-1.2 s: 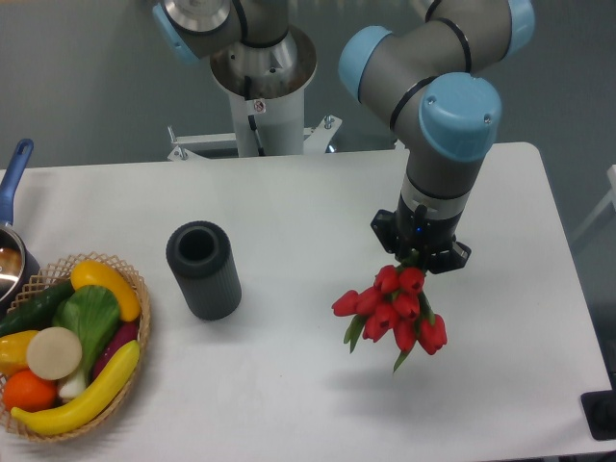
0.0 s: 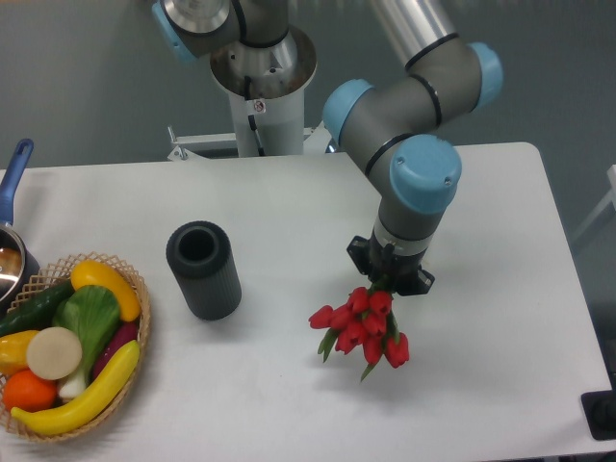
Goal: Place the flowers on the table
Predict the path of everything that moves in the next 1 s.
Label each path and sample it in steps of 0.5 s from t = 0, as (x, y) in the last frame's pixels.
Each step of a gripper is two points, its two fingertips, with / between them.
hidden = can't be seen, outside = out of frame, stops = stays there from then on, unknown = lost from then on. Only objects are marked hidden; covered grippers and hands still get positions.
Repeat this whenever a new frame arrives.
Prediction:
red tulip bouquet: (365, 324) (343, 339) (341, 333)
robot gripper: (379, 289)/(392, 295) (355, 296)/(381, 311) (359, 278)/(417, 306)

